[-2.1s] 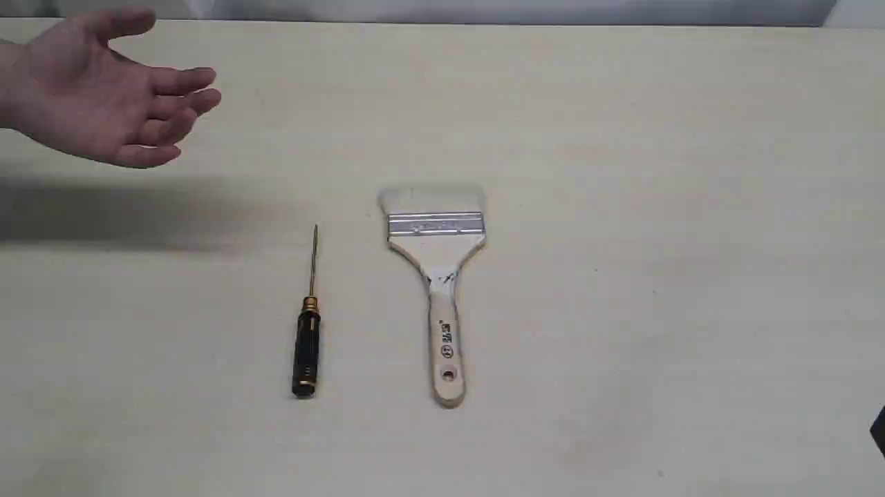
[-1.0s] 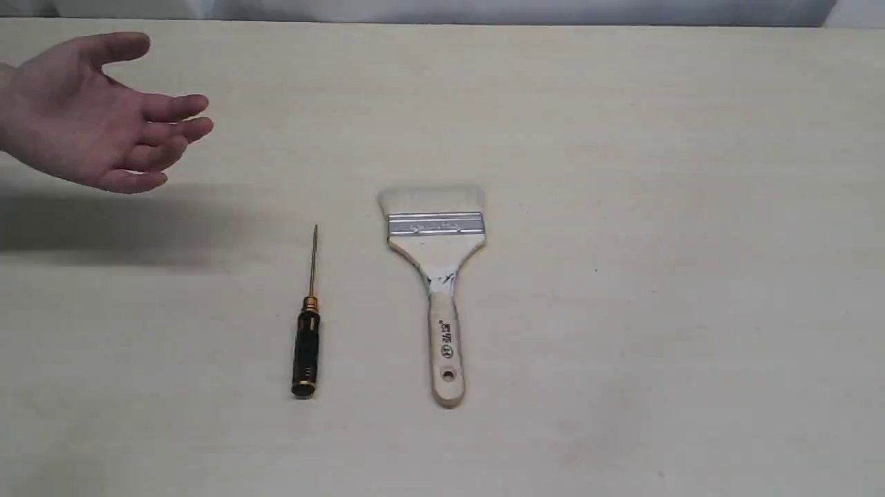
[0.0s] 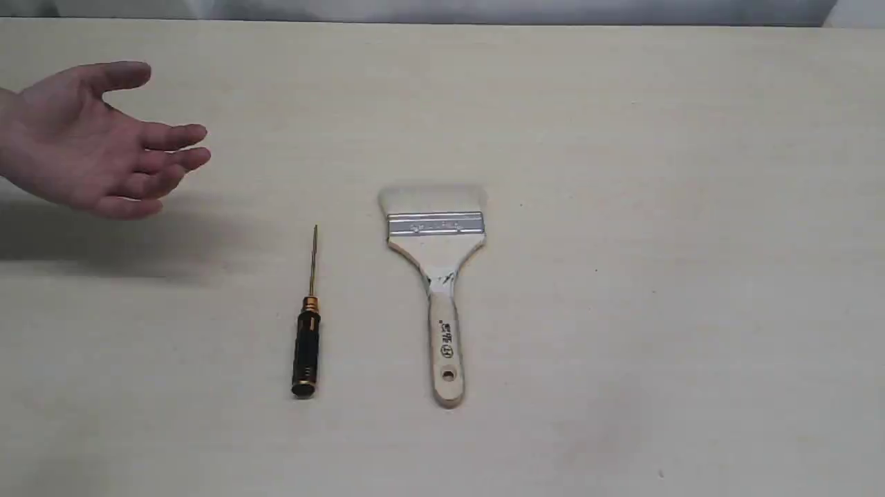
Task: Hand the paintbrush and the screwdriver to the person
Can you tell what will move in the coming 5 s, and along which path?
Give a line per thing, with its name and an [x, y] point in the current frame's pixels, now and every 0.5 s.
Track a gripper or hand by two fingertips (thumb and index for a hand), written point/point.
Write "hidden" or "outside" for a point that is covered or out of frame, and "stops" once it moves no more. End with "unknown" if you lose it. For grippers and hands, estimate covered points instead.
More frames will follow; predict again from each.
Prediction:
wide paintbrush with wooden handle: [438, 287] [438, 287] [438, 287] [438, 287] [425, 276] [436, 213] [357, 39] [167, 47] [129, 99] hidden hidden
person's hand: [148, 72]/[205, 131] [148, 55]/[206, 113] [147, 66]/[203, 124] [149, 51]/[206, 108] [154, 55]/[212, 112] [157, 71]/[213, 130] [179, 39]/[245, 113] [185, 46]/[264, 128] [180, 76]/[254, 152] outside outside
robot's right gripper: outside [814, 35]/[874, 17] [447, 234]/[501, 208] [413, 305]/[464, 280] [423, 310]/[454, 297] [456, 269]/[481, 253] [362, 7]/outside [147, 83]/[181, 67] [140, 151]/[202, 120] outside [267, 207]/[334, 176]

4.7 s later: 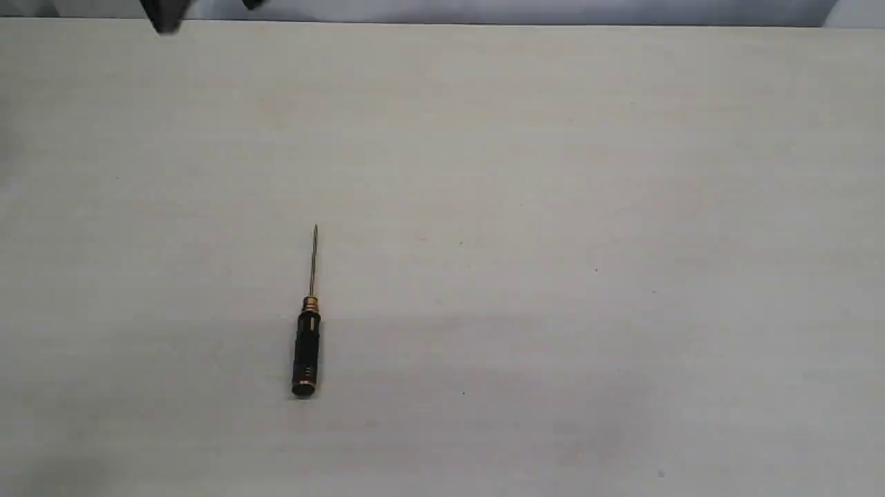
black and gold screwdriver: [308, 320] [308, 320] [313, 321] [321, 323] [227, 179] [126, 71] [78, 114] [39, 197] hidden hidden hidden
person's hand: outside outside outside [217, 34]/[281, 113] [220, 50]/[283, 133] [213, 65]/[274, 160] [153, 119]/[213, 206] [62, 204]/[124, 265] outside outside outside
robot's right gripper: [142, 12]/outside [283, 253]/[345, 222] [275, 327]/[331, 300] [320, 341]/[341, 329] [185, 229]/[212, 213] [99, 15]/outside [109, 189]/[145, 160] [131, 90]/[139, 83] outside [638, 144]/[645, 138] [747, 369]/[751, 364]

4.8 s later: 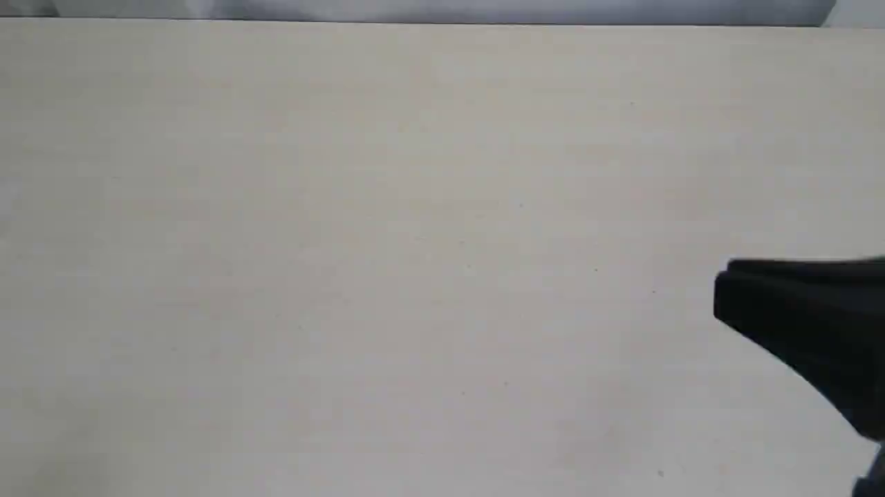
robot's right gripper: [723, 306]/[728, 300] [828, 293]/[833, 287] outside outside outside outside outside outside outside outside outside

